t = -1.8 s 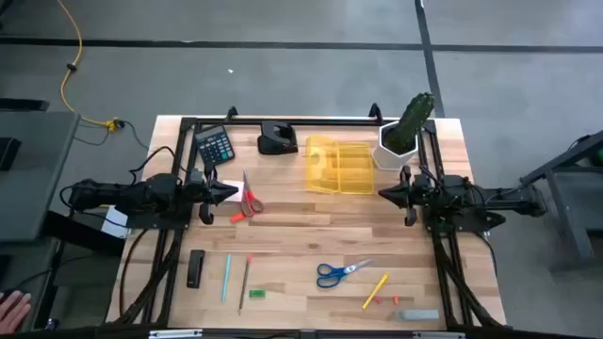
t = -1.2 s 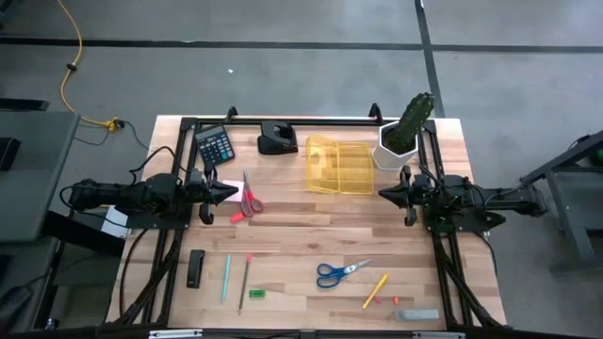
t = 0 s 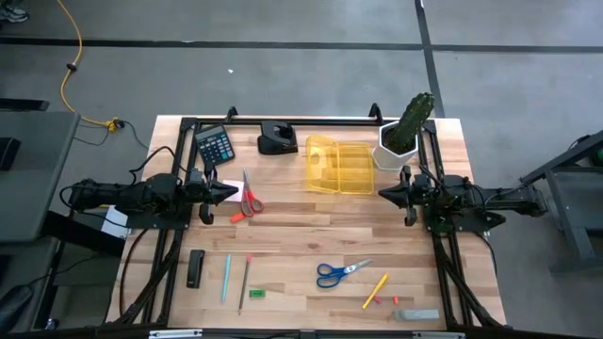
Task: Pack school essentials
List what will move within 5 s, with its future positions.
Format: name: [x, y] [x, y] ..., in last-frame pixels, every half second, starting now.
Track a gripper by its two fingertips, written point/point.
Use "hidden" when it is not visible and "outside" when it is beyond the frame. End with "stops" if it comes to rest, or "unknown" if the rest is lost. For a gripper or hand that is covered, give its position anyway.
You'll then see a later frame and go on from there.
robot's left gripper: [238, 191]/[238, 191] [238, 191]/[238, 191] [238, 191]/[238, 191] [238, 191]/[238, 191] [236, 188]/[236, 189] [228, 170]/[228, 170] [235, 168]/[235, 168] [235, 167]/[235, 167] [235, 165]/[235, 165] stops
robot's right gripper: [378, 193]/[378, 193] [378, 193]/[378, 193] [379, 192]/[379, 192] [400, 165]/[400, 165] [366, 170]/[366, 170] [362, 169]/[362, 169] [354, 175]/[354, 175] [343, 242]/[343, 235] [329, 263]/[332, 251] [325, 270]/[326, 259] [331, 261]/[332, 253]

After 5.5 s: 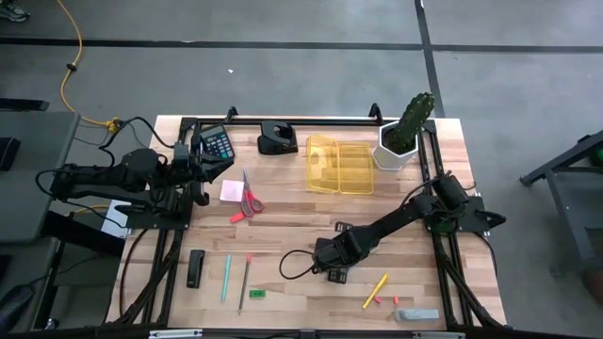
blue scissors: hidden [356, 251] [334, 213] [320, 183] [320, 161] [322, 150] [320, 163] [321, 167] stops
robot's left gripper: [235, 162]/[235, 162] [235, 162]/[235, 162] [239, 160]/[239, 160] [259, 168]/[259, 168] [262, 161]/[262, 161] [256, 157]/[256, 157] stops
robot's right gripper: [335, 252]/[335, 252] [349, 239]/[349, 239] [327, 207]/[327, 206] [317, 168]/[317, 168] [317, 163]/[317, 163] [325, 139]/[325, 139] [325, 151]/[325, 151] [325, 153]/[327, 154] [323, 151]/[329, 152] [314, 134]/[319, 131] [320, 157]/[320, 144]

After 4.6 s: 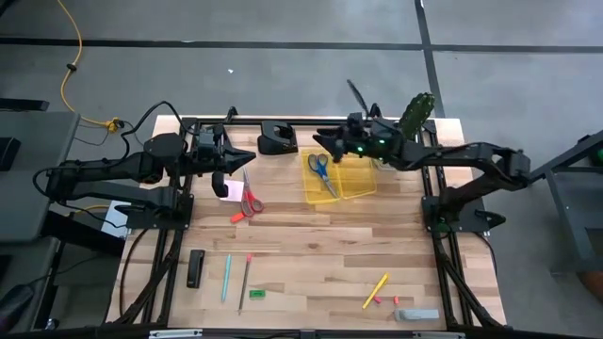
red scissors: [250, 198] [250, 198] [250, 198] [250, 198] [250, 198] hidden hidden hidden [250, 198] [250, 198] [253, 182]
robot's left gripper: [256, 155]/[256, 155] [256, 153]/[256, 153] [256, 153]/[256, 153] [255, 168]/[256, 172] [257, 192]/[254, 202] [262, 202]/[259, 210] [262, 199]/[259, 207] [261, 190]/[257, 199] [260, 191]/[256, 199] [257, 193]/[253, 202] [255, 198]/[254, 199]
robot's right gripper: [313, 137]/[316, 132] [320, 161]/[320, 147] stops

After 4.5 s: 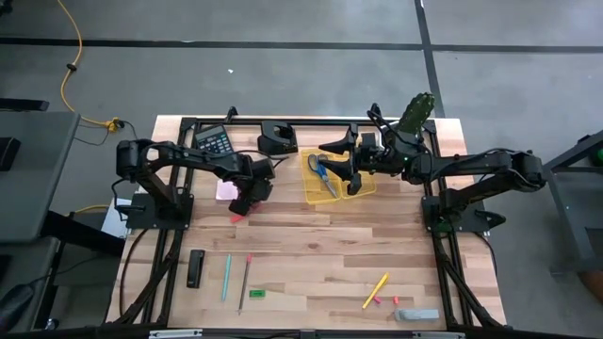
red scissors: [250, 198] [253, 182] [257, 166] [259, 152] [255, 147] [258, 147] [269, 146] [278, 140] [288, 133] [295, 134] [305, 136]
robot's left gripper: [257, 193]/[253, 202] [255, 198]/[254, 199] [267, 180]/[267, 180] [257, 136]/[257, 136] [254, 132]/[254, 133] [257, 132]/[257, 132] [269, 131]/[269, 131] [279, 125]/[279, 125] [290, 120]/[291, 120] [290, 120]/[290, 120] [302, 124]/[302, 124]
robot's right gripper: [318, 160]/[319, 148] [318, 161]/[319, 148] [318, 161]/[319, 148] [319, 160]/[319, 147] [318, 160]/[319, 147] [317, 159]/[319, 146] [313, 164]/[315, 152] [311, 167]/[316, 155] [305, 164]/[313, 153] [302, 154]/[310, 145] [300, 150]/[309, 141]

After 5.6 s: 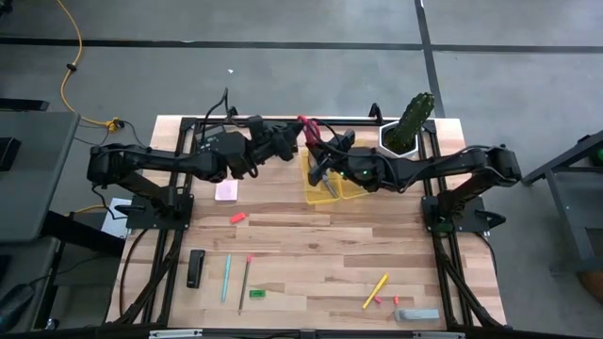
red scissors: [312, 136] [329, 145] [332, 155] [328, 161] [323, 165] [319, 168] stops
robot's left gripper: [303, 124]/[304, 125] [285, 122]/[287, 126] [265, 146]/[264, 152] [261, 153]/[260, 159] [261, 152]/[260, 157] [261, 152]/[260, 157] [260, 149]/[260, 154] [260, 149]/[260, 154] [260, 149]/[260, 154] [260, 148]/[260, 154] [264, 153]/[264, 159]
robot's right gripper: [307, 142]/[308, 141] [335, 141]/[335, 141] [333, 165]/[333, 165] [322, 167]/[322, 167] [317, 173]/[317, 173] [316, 178]/[318, 177] [310, 175]/[315, 174] [308, 157]/[312, 154] [317, 168]/[317, 155] stops

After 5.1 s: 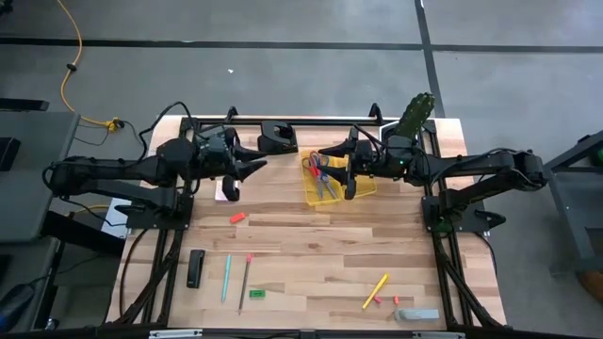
pencil with pink eraser: [244, 284] [244, 284] [244, 284] [244, 284] [244, 284] [244, 284] [243, 281] [243, 258] [263, 206] [277, 155] [291, 156]
robot's left gripper: [267, 156]/[267, 162] [277, 169]/[278, 181] [262, 215]/[264, 229] [242, 259]/[250, 270] [244, 261]/[255, 268] [243, 267]/[255, 273] [245, 266]/[247, 267] [251, 253]/[252, 253] [269, 185]/[270, 186] [280, 145]/[280, 146] [298, 151]/[298, 152]
robot's right gripper: [317, 166]/[318, 152] [317, 166]/[318, 152] [317, 166]/[318, 152] [317, 167]/[318, 153] [316, 168]/[318, 154] [317, 167]/[318, 153] [317, 163]/[319, 150] [317, 163]/[319, 149] [317, 163]/[319, 150] [318, 174]/[317, 162] [314, 176]/[314, 165]

